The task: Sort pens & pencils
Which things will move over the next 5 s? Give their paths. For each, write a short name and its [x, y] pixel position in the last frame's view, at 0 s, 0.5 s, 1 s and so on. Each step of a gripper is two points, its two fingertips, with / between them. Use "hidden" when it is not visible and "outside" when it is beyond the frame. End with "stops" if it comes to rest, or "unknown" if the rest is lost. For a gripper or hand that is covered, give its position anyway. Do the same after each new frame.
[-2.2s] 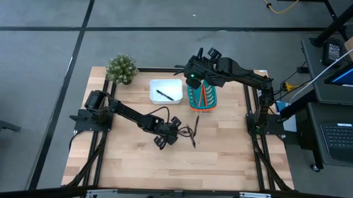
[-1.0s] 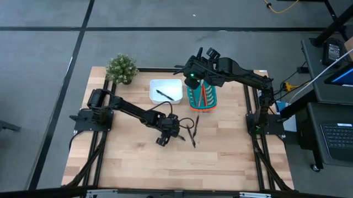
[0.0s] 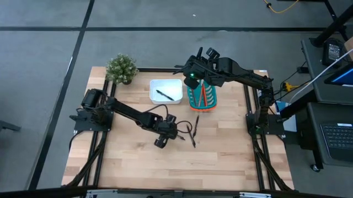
black pen: [175, 134] [173, 125] [168, 103] [167, 98] [167, 92] [166, 90] [166, 88] stops
robot's left gripper: [173, 133]/[173, 134] [170, 124]/[170, 124] [165, 103]/[165, 104] [165, 90]/[165, 91] [165, 93]/[165, 94] [166, 91]/[166, 93] [166, 91]/[166, 94] [174, 120]/[173, 123] [181, 128]/[179, 130] [190, 134]/[188, 135] [191, 133]/[189, 135]
robot's right gripper: [195, 64]/[197, 62] [194, 64]/[196, 62] [194, 65]/[196, 62] [194, 65]/[196, 62] [194, 65]/[196, 63] [194, 65]/[196, 63] [194, 65]/[196, 62] [196, 61]/[198, 58] [195, 55]/[197, 53] [192, 49]/[194, 47] [192, 47]/[194, 45]

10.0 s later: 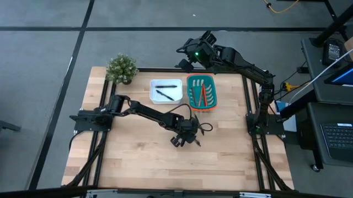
black pen: [192, 137] [191, 135] [189, 132] [186, 124] [179, 110] [168, 91] stops
robot's left gripper: [190, 135]/[189, 135] [190, 134]/[189, 135] [189, 129]/[188, 130] [183, 125]/[183, 125] [176, 109]/[176, 110] [165, 90]/[165, 91] [166, 88]/[166, 88] [165, 90]/[165, 90] [166, 88]/[166, 91] [165, 88]/[164, 91] [178, 120]/[176, 123]
robot's right gripper: [189, 47]/[191, 44] [189, 47]/[191, 44] [189, 46]/[191, 44] [190, 47]/[192, 44] [193, 49]/[196, 47] [194, 50]/[196, 47] [193, 50]/[195, 47] [192, 51]/[194, 48] [192, 51]/[194, 48] [194, 48]/[196, 45] [195, 43]/[198, 41]

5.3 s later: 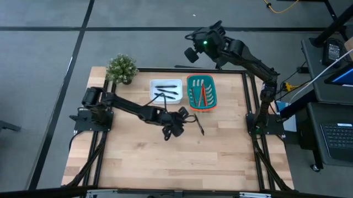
robot's left gripper: [186, 122]/[183, 124] [196, 124]/[193, 126] [198, 123]/[196, 125] [200, 125]/[198, 127] [202, 125]/[200, 127] [203, 125]/[200, 127] [202, 123]/[200, 125] [202, 123]/[199, 125] [198, 128]/[198, 129] [198, 132]/[198, 132] [196, 131]/[195, 131]
robot's right gripper: [196, 38]/[198, 35] [197, 32]/[200, 29] [195, 32]/[198, 30] [194, 30]/[197, 28] [193, 31]/[196, 28] [193, 31]/[196, 29] [193, 31]/[196, 29] [191, 31]/[193, 29] [190, 32]/[193, 29] [189, 33]/[192, 30] [188, 36]/[191, 33]

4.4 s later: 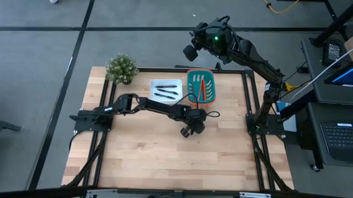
robot's left gripper: [198, 131]/[198, 132] [198, 131]/[197, 131] [192, 128]/[191, 129] [186, 122]/[185, 124] [190, 123]/[188, 125] [189, 125]/[187, 126] [188, 126]/[187, 128] [187, 128]/[187, 128] [184, 127]/[184, 127] [172, 103]/[172, 103] [164, 93]/[164, 93]
robot's right gripper: [190, 33]/[192, 30] [188, 35]/[191, 33] [188, 37]/[191, 34] [188, 37]/[191, 34] [188, 37]/[191, 35] [188, 37]/[191, 35] [188, 37]/[191, 35] [188, 38]/[190, 35] [188, 38]/[190, 35] [188, 40]/[190, 38] [189, 40]/[191, 38]

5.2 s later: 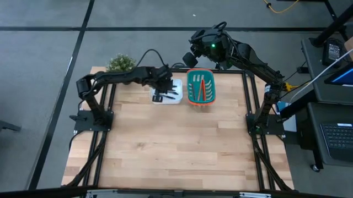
robot's left gripper: [166, 90]/[166, 90] [167, 91]/[167, 92] [169, 89]/[169, 92] [170, 82]/[170, 85] [150, 76]/[150, 80] [146, 88]/[146, 93] [131, 101]/[131, 105] [130, 108]/[130, 112] [129, 109]/[128, 113] [130, 110]/[130, 114] [132, 106]/[132, 110]
robot's right gripper: [189, 40]/[191, 38] [189, 41]/[192, 38] [189, 41]/[192, 38] [189, 41]/[192, 38] [194, 49]/[196, 46] [194, 56]/[197, 53] [195, 58]/[197, 55] [200, 67]/[202, 64] [226, 84]/[229, 81] [244, 86]/[246, 83] [243, 96]/[243, 93]

